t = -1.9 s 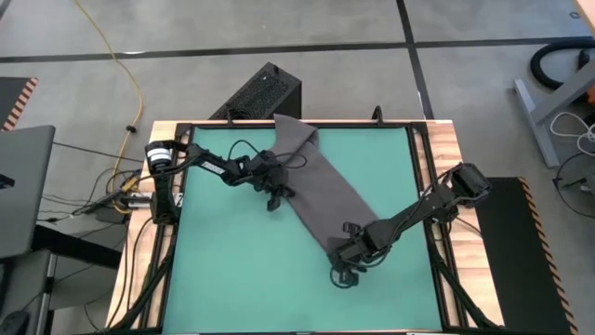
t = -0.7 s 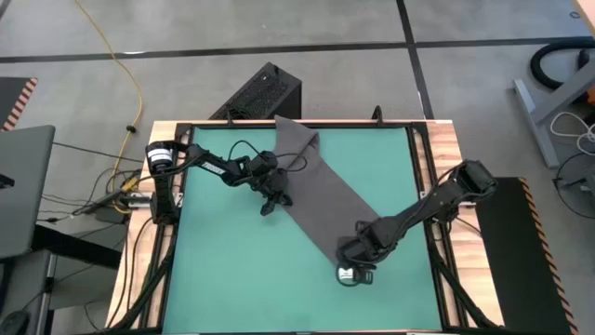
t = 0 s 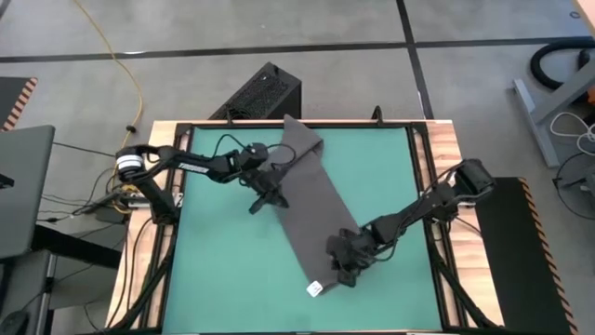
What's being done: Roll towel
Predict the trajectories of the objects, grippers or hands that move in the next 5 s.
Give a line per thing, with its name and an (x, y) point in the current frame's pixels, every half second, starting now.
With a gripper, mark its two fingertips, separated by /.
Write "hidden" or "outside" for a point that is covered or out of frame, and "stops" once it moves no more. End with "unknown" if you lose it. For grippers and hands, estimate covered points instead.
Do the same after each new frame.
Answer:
gray towel: (316, 207) (312, 211) (303, 218) (301, 218) (299, 216) (289, 213) (277, 212) stops
robot's left gripper: (288, 208)/(288, 208) (281, 229)/(281, 229) (290, 221)/(290, 221) (281, 247)/(281, 247) (276, 248)/(276, 248) (251, 234)/(251, 234) (264, 244)/(264, 244) (269, 268)/(265, 275) (269, 277)/(263, 286) (268, 292)/(264, 301) (275, 290)/(272, 299)
robot's right gripper: (331, 270)/(331, 265) (352, 252)/(353, 248) (330, 270)/(330, 267) (309, 222)/(310, 220) (332, 218)/(332, 217) (324, 250)/(324, 250) (321, 187)/(322, 187) (325, 178)/(325, 177) (318, 201)/(318, 200) (320, 230)/(320, 229) (330, 259)/(330, 258)

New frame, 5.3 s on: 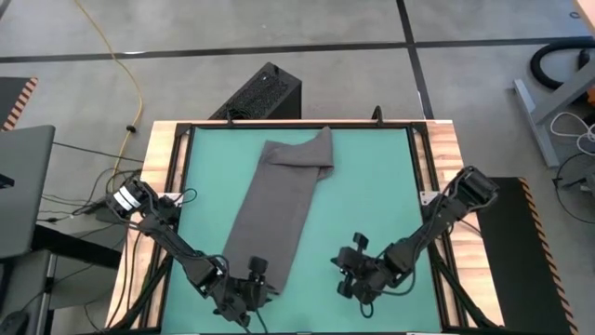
gray towel: (277, 212) (277, 212) (277, 212) (279, 214) (281, 221) (283, 225) (283, 229) (284, 232) (286, 235) stops
robot's left gripper: (275, 290)/(273, 299) (276, 284)/(274, 294) (276, 284)/(274, 292) (282, 284)/(282, 284) (289, 296)/(289, 296) (293, 305)/(293, 306) (294, 309)/(289, 320) (271, 303)/(268, 310) (236, 271)/(235, 274) (248, 280)/(247, 285) (245, 277)/(242, 290)
robot's right gripper: (331, 262)/(331, 261) (327, 254)/(327, 253) (327, 254)/(327, 253) (327, 254)/(327, 253) (327, 255)/(327, 254) (318, 256)/(319, 255) (307, 230)/(308, 230) (312, 220)/(312, 220) (313, 265)/(313, 264) (323, 257)/(324, 256) (330, 265)/(330, 263)

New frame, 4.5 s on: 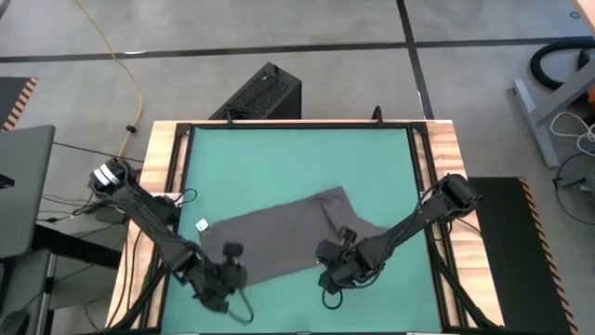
gray towel: (288, 238) (289, 239) (289, 239) (290, 240) (289, 239) (287, 241) (280, 245) (269, 242) (262, 234) (256, 216) (246, 207)
robot's left gripper: (248, 280)/(247, 285) (245, 277)/(242, 290) (239, 280)/(238, 280) (238, 279)/(238, 279) (240, 280)/(240, 280) (242, 257)/(242, 257) (229, 222)/(229, 222) (222, 210)/(222, 210) (230, 194)/(230, 194) (216, 166)/(216, 166) (208, 157)/(208, 157)
robot's right gripper: (323, 257)/(324, 256) (330, 265)/(330, 263) (335, 266)/(335, 262) (347, 257)/(348, 247) (343, 255)/(343, 248) (337, 249)/(337, 248) (338, 246)/(338, 245) (343, 252)/(343, 239) (312, 289)/(311, 275) (314, 264)/(314, 256) (330, 253)/(330, 246)

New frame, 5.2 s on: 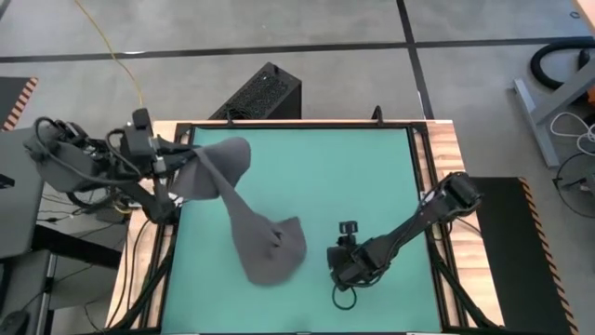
gray towel: (243, 207) (234, 200) (232, 198) (232, 195) (232, 193) (232, 193) (232, 192) (233, 192) (237, 194) (244, 205) (247, 208)
robot's right gripper: (336, 249)/(336, 241) (292, 272)/(292, 263) (282, 253)/(283, 246) (281, 239)/(282, 239) (283, 261)/(283, 261) (260, 256)/(260, 256) (277, 254)/(277, 254) (260, 244)/(260, 244) (285, 243)/(285, 243) (315, 259)/(315, 259) (320, 263)/(322, 256)

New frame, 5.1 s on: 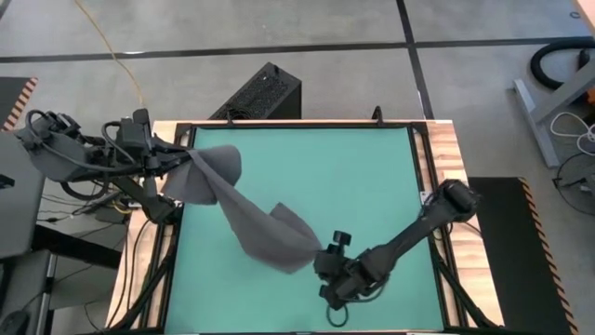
gray towel: (247, 208) (246, 207) (244, 206) (282, 221) (291, 187) (300, 180) (300, 232) (302, 239) (303, 240) (311, 250) (299, 247)
robot's left gripper: (196, 151)/(196, 151) (196, 150)/(196, 150) (196, 150)/(196, 150) (201, 189)/(201, 189) (211, 165)/(211, 165) (228, 221)/(228, 221) (218, 249)/(218, 249) (214, 246)/(213, 253) (219, 226)/(219, 233) (229, 207)/(229, 207) (240, 199)/(240, 200)
robot's right gripper: (316, 264)/(320, 253) (305, 257)/(313, 244) (321, 239)/(322, 238) (384, 220)/(384, 219) (395, 156)/(395, 156) (380, 216)/(380, 216) (382, 277)/(382, 277) (385, 290)/(384, 282) (369, 264)/(369, 258) (379, 298)/(379, 297) (349, 288)/(349, 287)

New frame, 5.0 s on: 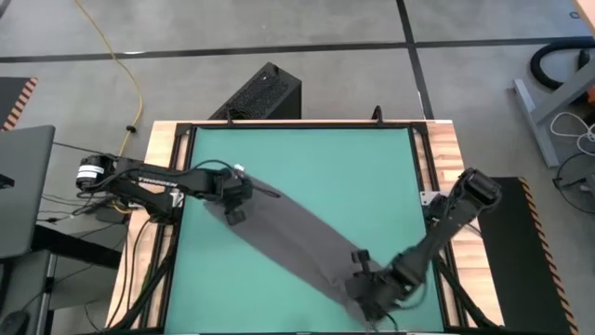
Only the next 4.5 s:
gray towel: (299, 247) (299, 248) (299, 248) (299, 248) (293, 240) (281, 226) (273, 220) stops
robot's left gripper: (240, 199)/(240, 200) (231, 194)/(231, 196) (256, 212)/(258, 220) (244, 229)/(245, 237) (239, 198)/(241, 205) (232, 178)/(236, 184) (234, 167)/(238, 174) (279, 255)/(278, 263) (292, 285)/(290, 294) (287, 287)/(286, 295)
robot's right gripper: (349, 288)/(349, 287) (355, 299)/(354, 294) (352, 283)/(349, 270) (344, 261)/(344, 249) (335, 287)/(335, 275) (315, 266)/(316, 254) (323, 282)/(321, 269) (332, 290)/(330, 278) (334, 281)/(333, 275) (339, 278)/(339, 276)

